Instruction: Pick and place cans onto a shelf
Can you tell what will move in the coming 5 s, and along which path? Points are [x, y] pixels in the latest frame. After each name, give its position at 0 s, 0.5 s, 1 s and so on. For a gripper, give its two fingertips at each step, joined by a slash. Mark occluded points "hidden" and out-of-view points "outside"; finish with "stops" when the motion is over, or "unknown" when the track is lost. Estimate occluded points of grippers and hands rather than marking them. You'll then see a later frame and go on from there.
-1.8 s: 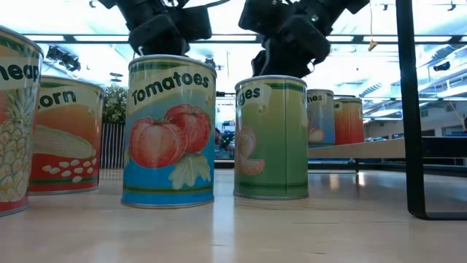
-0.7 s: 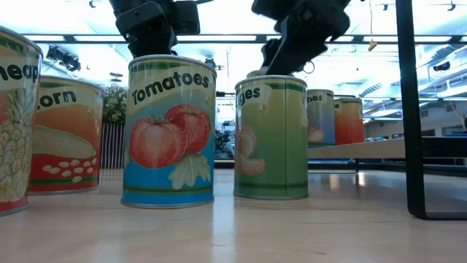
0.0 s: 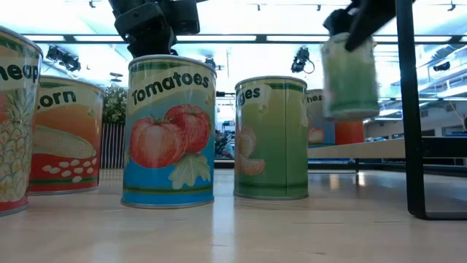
green can: [350, 77] [374, 105] [369, 118] [361, 118] stops
robot's left gripper: [188, 100]/[183, 93] [188, 100]/[184, 92] [189, 100]/[185, 92] [191, 99]/[187, 90] [196, 95]/[193, 85] [203, 77]/[188, 47] [203, 60]/[184, 29] [186, 40]/[167, 1] [180, 40]/outside [178, 43]/outside [176, 44]/[161, 0]
robot's right gripper: [346, 51]/[326, 64] [365, 85]/[351, 88] [361, 102]/[351, 102] [354, 104]/[344, 103] [347, 92]/[338, 93] [321, 49]/[313, 61] [271, 25]/[265, 46] [243, 18]/[234, 47] [252, 73]/[238, 88] [263, 112]/[248, 116] [264, 110]/[253, 114]

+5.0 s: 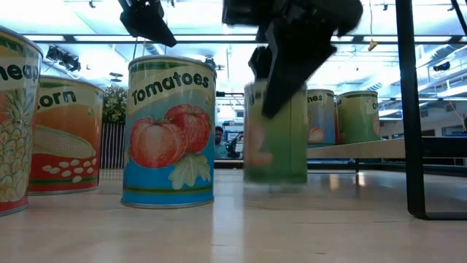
green oranges can: [276, 132] [316, 53] [380, 79] [410, 99] [405, 106] [400, 107] stops
robot's left gripper: [176, 44]/[161, 0] [174, 47]/[158, 5] [172, 44]/outside [189, 49]/[187, 24] [193, 64]/[184, 44] [181, 59]/[156, 22] [180, 22]/outside [164, 59]/[132, 2] [81, 73]/[34, 43] outside outside
robot's right gripper: [264, 110]/[253, 114] [314, 36]/[294, 50] [385, 61]/[356, 72] [412, 90]/[380, 92] [402, 99]/[374, 100] [402, 103]/[371, 104] [373, 86]/[347, 83] [333, 47]/[315, 55] [298, 42]/[284, 51] [294, 66]/[281, 63] [293, 59]/[279, 54]

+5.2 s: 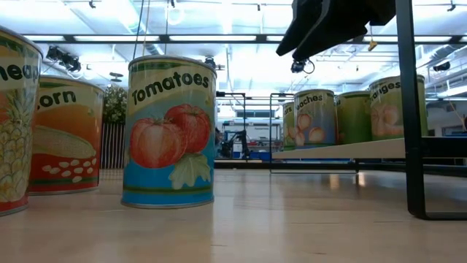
orange pineapple can: [7, 121] [7, 121] [7, 121] [8, 120] [67, 67] [134, 6] [267, 54] [329, 85] [339, 87] [325, 79] [314, 71]
robot's left gripper: outside outside outside [4, 96]/outside [31, 75]/outside outside [274, 52]/[271, 30] [329, 72]/[329, 64] [334, 84]/[335, 74] [326, 75]/[331, 66] [301, 54]/[299, 39]
robot's right gripper: [293, 59]/[279, 54] [292, 59]/[276, 55] [294, 57]/[275, 54] [295, 57]/[276, 55] [323, 7]/[301, 17] outside outside/[339, 6] outside/[343, 5] outside/[343, 4] outside outside/[336, 14]

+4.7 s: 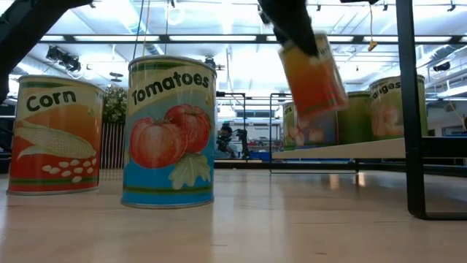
orange pineapple can: [313, 76] [314, 67] [311, 93] [262, 104] [276, 137] [278, 140] [281, 142] stops
robot's left gripper: [315, 63]/[315, 52] [301, 54]/[299, 38] [312, 80]/[314, 71] [271, 95]/[264, 85] [285, 120]/[281, 115] [290, 103]/[286, 99] [262, 82]/[250, 84] [247, 64]/[234, 65] [229, 55]/[221, 53] [226, 26]/[226, 15] [202, 9]/outside
robot's right gripper: outside [361, 9]/[339, 29] [378, 2]/[354, 25] outside/[351, 25] [372, 3]/[349, 28] [373, 3]/[349, 28] [356, 16]/[335, 39] [332, 36]/[311, 53] [305, 45]/[291, 62] [272, 60]/[265, 72] [259, 89]/[253, 93]

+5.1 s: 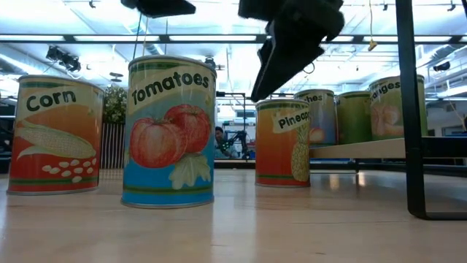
orange pineapple can: [282, 143] [283, 143] [290, 117] [309, 83] [332, 98] [340, 106] [336, 109] [333, 110] [331, 110] [333, 110] [336, 111]
robot's left gripper: [197, 9]/outside [177, 6]/outside [176, 4]/outside [176, 6]/outside [176, 6]/outside stops
robot's right gripper: [258, 98]/[253, 101] [272, 122]/[267, 121] [271, 86]/[264, 93] [319, 70]/[305, 74] [332, 85]/[316, 90] [351, 84]/[332, 87] [358, 89]/[346, 83] [348, 67]/[340, 65] [282, 65]/[281, 58] [318, 80]/[312, 68] [343, 75]/[334, 63]

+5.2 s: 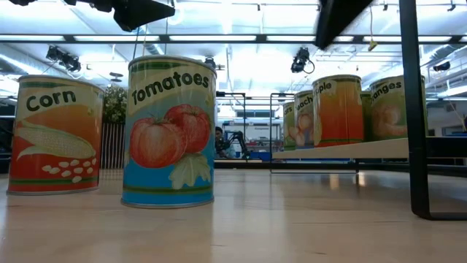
blue tomatoes can: [170, 131] [170, 131] [170, 131] [172, 132] [182, 134] [195, 117] [293, 53] [383, 58] [451, 78] [454, 88] [452, 96]
robot's left gripper: [175, 10]/outside [172, 4]/outside [158, 5]/outside [134, 12]/outside [133, 15]/outside [133, 16]/outside [134, 17]/outside [133, 13]/outside [131, 1]/outside outside outside
robot's right gripper: [320, 51]/[316, 46] outside/[218, 20] outside/[173, 32] [130, 28]/[155, 59] [154, 87]/[172, 98] [177, 100]/[189, 107] [279, 17]/[278, 36] [378, 40]/[367, 65] [436, 58]/[428, 74] [444, 68]/[451, 80] [441, 85]/[459, 98]

